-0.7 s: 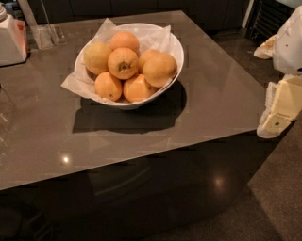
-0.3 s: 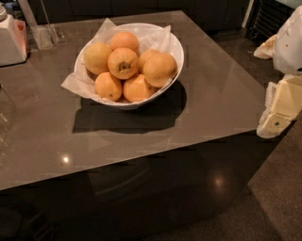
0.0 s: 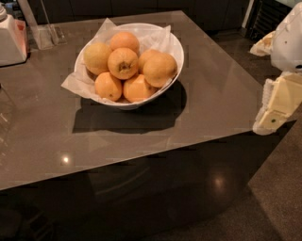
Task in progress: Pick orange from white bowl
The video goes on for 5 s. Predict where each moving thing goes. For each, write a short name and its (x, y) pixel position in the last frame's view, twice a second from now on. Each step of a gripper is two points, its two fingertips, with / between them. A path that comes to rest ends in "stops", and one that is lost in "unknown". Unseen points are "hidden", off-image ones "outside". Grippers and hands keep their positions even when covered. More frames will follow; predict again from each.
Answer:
robot gripper: (260, 130)/(252, 51) (234, 114)/(227, 44) (222, 107)/(218, 40) (210, 99)/(210, 37) (189, 83)/(191, 30) (173, 78)/(179, 34) (167, 76)/(174, 37) (166, 76)/(173, 39) (161, 78)/(167, 41) (154, 81)/(158, 44) (152, 83)/(158, 47)

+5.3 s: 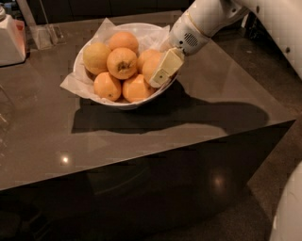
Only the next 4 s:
orange: (160, 70) (160, 70) (161, 69) (162, 68) (161, 68) (159, 67) (158, 65) (169, 58) (189, 60)
robot gripper: (153, 84)/(161, 49) (157, 84)/(167, 50) (159, 83)/(171, 52) (161, 82)/(171, 52) (159, 81)/(170, 51) (158, 81)/(168, 50) (157, 79)/(167, 48) (169, 74)/(176, 42) (188, 79)/(194, 45)

